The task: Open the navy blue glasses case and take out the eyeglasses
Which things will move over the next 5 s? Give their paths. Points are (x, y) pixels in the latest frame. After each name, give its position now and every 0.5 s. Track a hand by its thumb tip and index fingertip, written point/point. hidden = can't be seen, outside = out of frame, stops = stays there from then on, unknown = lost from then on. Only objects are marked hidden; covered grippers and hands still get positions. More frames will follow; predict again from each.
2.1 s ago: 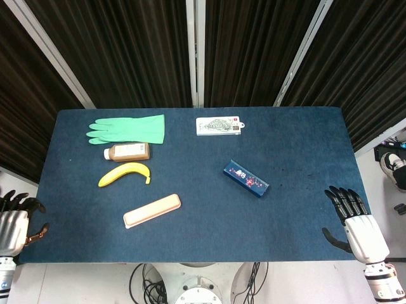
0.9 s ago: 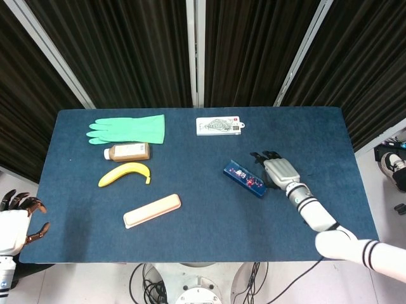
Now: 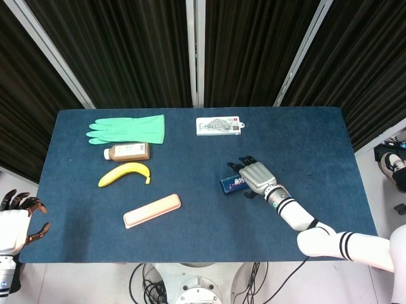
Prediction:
navy blue glasses case: (243, 181) (243, 181) (243, 180) (243, 180) (241, 176) (237, 166) (236, 165) (232, 166) (212, 172) (212, 172) (225, 169)
thin-framed eyeglasses: hidden hidden hidden hidden hidden (239, 172) (239, 172) (235, 174) (208, 181) hidden hidden
right robot hand: (245, 194)/(228, 164) (248, 191)/(232, 167) (248, 189)/(234, 169) (247, 187)/(235, 170) (244, 179)/(232, 161) (237, 164)/(226, 141) (257, 172)/(247, 149) (261, 181)/(247, 161) (228, 211)/(207, 196) (200, 200)/(178, 184) (204, 180)/(188, 163)

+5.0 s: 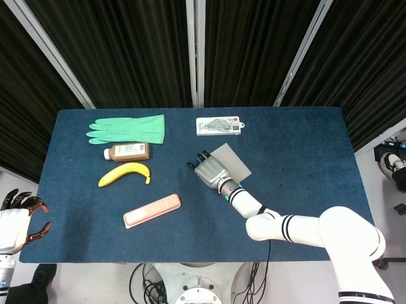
navy blue glasses case: (225, 169) (252, 171) (252, 171) (248, 174) (231, 179) (224, 181) (224, 181) (224, 181) (224, 180) (225, 174) (226, 171)
thin-framed eyeglasses: hidden (243, 171) (243, 171) (239, 170) (225, 172) (219, 172) (219, 172) (219, 172) (219, 172) (220, 166) (223, 165)
right robot hand: (204, 180)/(188, 163) (237, 172)/(220, 150) (240, 180)/(221, 152) (229, 180)/(210, 154) (209, 177)/(191, 151) (214, 174)/(200, 154) (221, 172)/(210, 155) (220, 171)/(209, 155) (219, 170)/(209, 155) (221, 166)/(211, 149) (223, 165)/(214, 146)

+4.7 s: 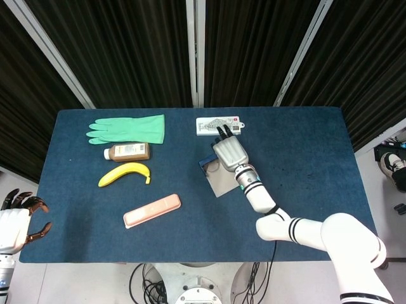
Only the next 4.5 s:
thin-framed eyeglasses: (221, 163) (224, 167) (228, 179) (230, 186) (230, 185) (230, 186) (229, 190) (219, 199) (210, 209) (202, 216)
right robot hand: (221, 163)/(212, 145) (224, 167)/(215, 146) (225, 168)/(212, 143) (231, 179)/(220, 157) (235, 187)/(228, 174) (234, 188)/(230, 181) (238, 191)/(233, 181) (262, 198)/(258, 178) (286, 205)/(283, 176) (305, 211)/(303, 174)

